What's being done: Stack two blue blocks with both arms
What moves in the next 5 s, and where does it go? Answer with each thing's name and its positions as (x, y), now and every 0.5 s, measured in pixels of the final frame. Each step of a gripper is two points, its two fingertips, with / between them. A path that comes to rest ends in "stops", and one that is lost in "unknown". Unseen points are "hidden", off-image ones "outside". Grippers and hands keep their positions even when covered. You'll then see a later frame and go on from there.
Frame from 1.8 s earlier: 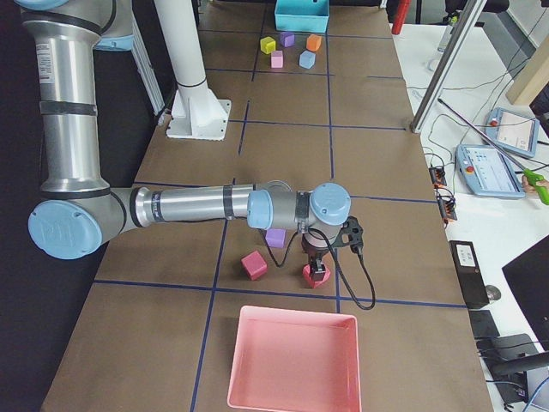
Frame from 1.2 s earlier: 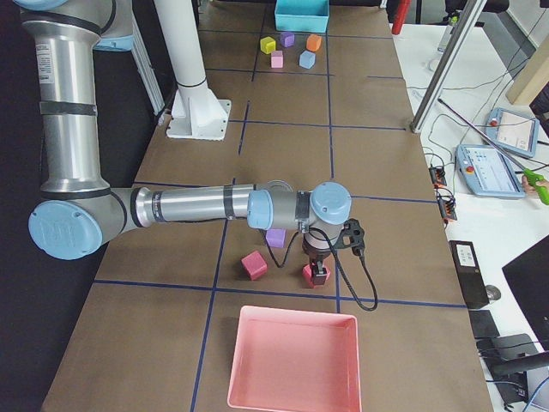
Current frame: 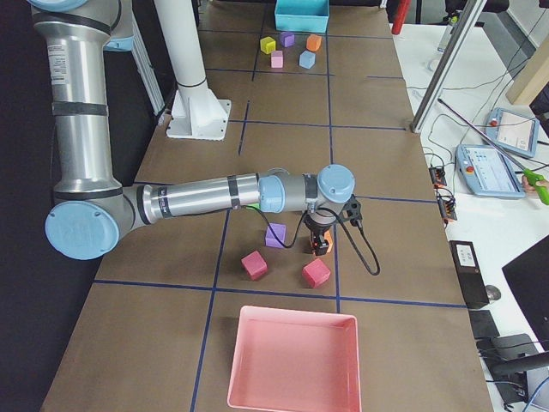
light blue block: hidden (309, 203) (309, 203) (309, 203) (309, 203) (309, 203) (311, 198) (313, 167) (315, 134) (314, 117) (311, 119)
robot's right gripper: (307, 222)/(314, 249) (315, 199)/(323, 220) (315, 181)/(322, 201) (311, 188)/(318, 206) (306, 191)/(313, 209) (304, 197)/(310, 213) (305, 193)/(310, 205) (311, 145)/(313, 156) (315, 114)/(313, 124) (314, 113)/(312, 122) (309, 116)/(308, 125)

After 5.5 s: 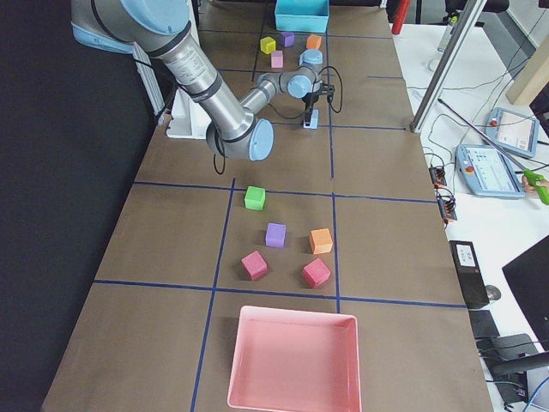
robot's left gripper: outside outside (323, 18)/(316, 24) (319, 35)/(312, 44) (313, 45)/(306, 53) (311, 49)/(304, 57) (310, 51)/(303, 59) (310, 56)/(303, 63) (310, 61)/(307, 66) (317, 71)/(316, 75) (313, 87)/(313, 93)
robot's right gripper: (309, 113)/(307, 125) (316, 96)/(313, 110) (320, 104)/(317, 122) (319, 123)/(316, 141) (317, 127)/(314, 145) (316, 130)/(314, 147) (316, 131)/(313, 148) (315, 131)/(312, 148) (315, 132)/(313, 149) (322, 137)/(320, 155) (323, 152)/(323, 172)

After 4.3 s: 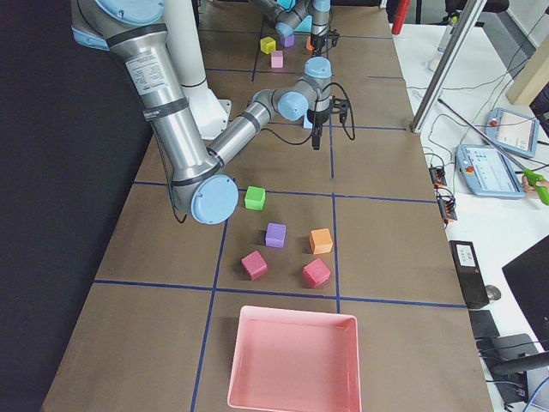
light blue block: hidden hidden (315, 94) hidden hidden hidden hidden hidden hidden hidden (312, 106)
robot's left gripper: (316, 64)/(314, 69) (315, 81)/(314, 86) (314, 93)/(313, 100) (312, 100)/(311, 108) (312, 103)/(311, 110) (312, 105)/(311, 112) (313, 106)/(311, 114) (312, 105)/(311, 116) (313, 100)/(310, 112) (315, 79)/(313, 91) (319, 55)/(317, 65)
robot's right gripper: (318, 132)/(316, 149) (323, 148)/(323, 167) (322, 154)/(323, 173) (322, 154)/(322, 174) (322, 155)/(322, 174) (322, 157)/(322, 176) stops

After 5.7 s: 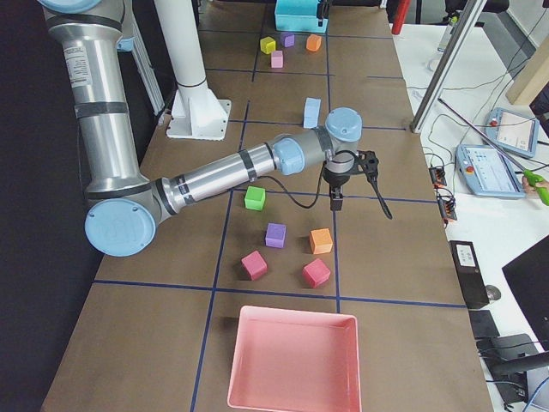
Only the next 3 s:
robot's left gripper: (326, 17)/(321, 24) outside outside outside outside stops
robot's right gripper: (332, 184)/(334, 208) (330, 234)/(337, 263) (327, 244)/(334, 273) (326, 242)/(333, 270) stops

